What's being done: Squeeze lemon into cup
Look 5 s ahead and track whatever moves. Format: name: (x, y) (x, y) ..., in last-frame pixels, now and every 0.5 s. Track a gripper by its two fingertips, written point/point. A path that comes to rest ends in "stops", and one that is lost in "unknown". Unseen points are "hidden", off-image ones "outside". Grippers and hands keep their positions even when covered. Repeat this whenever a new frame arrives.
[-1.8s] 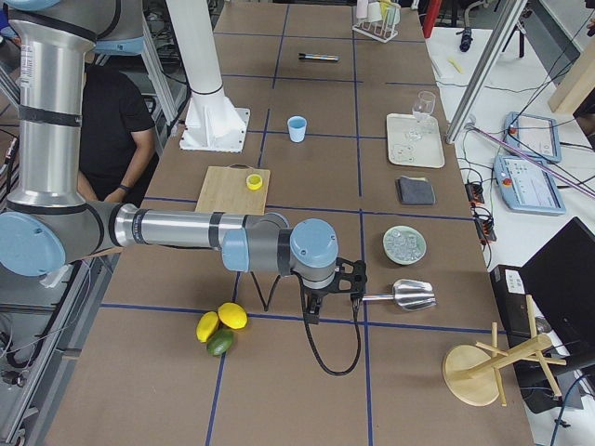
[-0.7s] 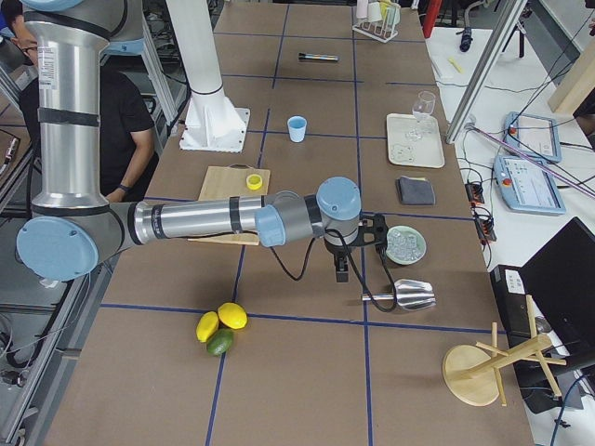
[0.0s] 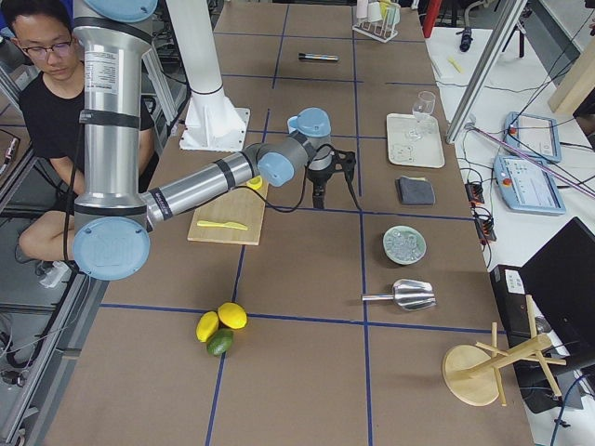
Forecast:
robot's right gripper: (323, 185)/(321, 208) (287, 161)/(282, 181) (265, 162)/(261, 180) (255, 169)/(252, 186) (250, 173)/(247, 190) (250, 173)/(247, 190) (252, 174)/(249, 190) (252, 174)/(249, 190) (253, 175)/(251, 189) stops

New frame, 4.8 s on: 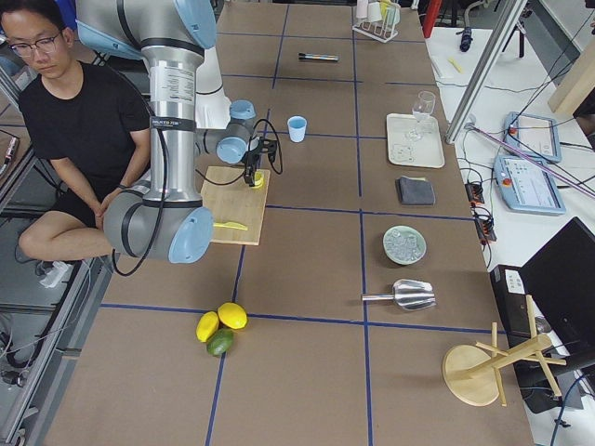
yellow lemon slice: (257, 178) (264, 164) (271, 150) (278, 136) (296, 116) (303, 111) (303, 113) (304, 114) hidden hidden hidden
robot's left gripper: outside outside outside outside outside outside outside outside outside outside/(339, 1) outside/(344, 8)
robot's right gripper: (254, 177)/(252, 186) (256, 174)/(254, 184) (260, 165)/(258, 175) (274, 138)/(271, 147) (294, 115)/(291, 122) (302, 108)/(300, 115) (301, 114)/(299, 121) (300, 114)/(297, 123) (299, 109)/(294, 121) (318, 121)/(315, 134) (341, 146)/(343, 163)

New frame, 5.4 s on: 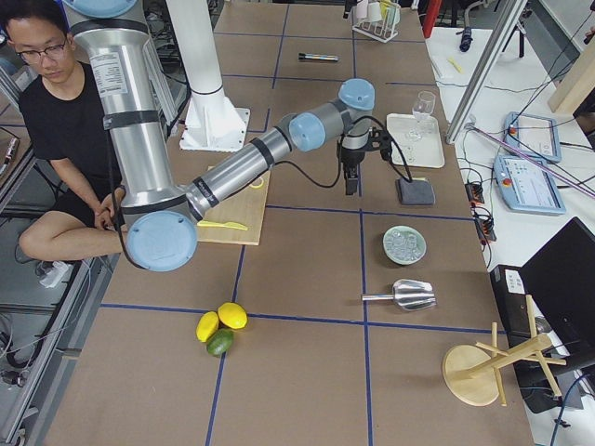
metal muddler with black tip: (319, 58) (319, 58) (319, 58) (319, 58) (319, 57) (320, 56) (326, 56) (336, 57) (347, 59) (331, 66) (318, 74)
robot's left gripper: (344, 10)/(343, 19) (334, 30)/(334, 38) (329, 43)/(329, 51) (325, 51)/(324, 60) (323, 54)/(322, 61) (323, 58)/(322, 60) (335, 48)/(334, 51) (353, 38)/(352, 42) (353, 53)/(352, 55) (341, 53)/(340, 55) (319, 68)/(318, 69)
robot's right gripper: (346, 171)/(349, 194) (347, 216)/(352, 244) (347, 227)/(351, 256) (347, 227)/(350, 257) (349, 226)/(352, 256) (351, 225)/(354, 255) (352, 225)/(355, 255) (349, 234)/(350, 265) (344, 243)/(344, 275) stops

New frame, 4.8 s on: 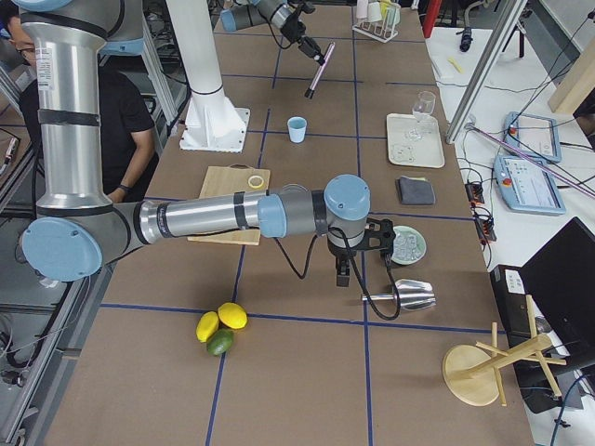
metal muddler with black tip: (320, 71) (315, 82) (310, 92) (310, 98) (309, 104) (304, 110) (304, 105) (317, 90) (328, 73) (331, 59) (333, 45)
robot's left gripper: (324, 64)/(323, 65) (316, 77)/(314, 78) (315, 85)/(314, 87) (315, 91)/(314, 93) (314, 96)/(313, 98) (309, 103)/(307, 106) (307, 101)/(305, 103) (319, 84)/(316, 86) (345, 67)/(343, 69) (348, 51)/(346, 54) (337, 44)/(337, 47)
robot's right gripper: (344, 247)/(342, 279) (344, 248)/(342, 280) (344, 248)/(342, 280) (343, 248)/(342, 280) (343, 248)/(342, 280) (344, 248)/(342, 280) (344, 248)/(343, 280) (344, 248)/(343, 280) (343, 250)/(342, 282) (343, 261)/(340, 293) (344, 260)/(342, 293)

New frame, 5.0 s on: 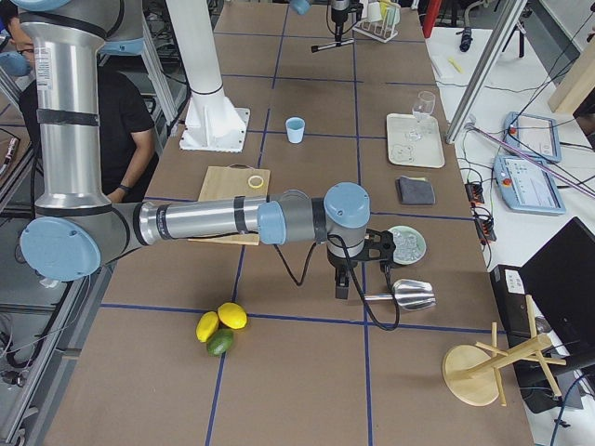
metal muddler with black tip: (333, 45) (328, 50) (323, 56) stops
robot's left gripper: (338, 44)/(337, 47) (327, 51)/(327, 54) (327, 54)/(327, 58) (327, 54)/(327, 59) (333, 45)/(333, 56) (354, 14)/(352, 24) outside outside outside stops
robot's right gripper: (344, 261)/(342, 293) (344, 259)/(343, 291) (344, 258)/(343, 290) (344, 259)/(342, 291) (342, 260)/(341, 293) (334, 268)/(332, 300) stops

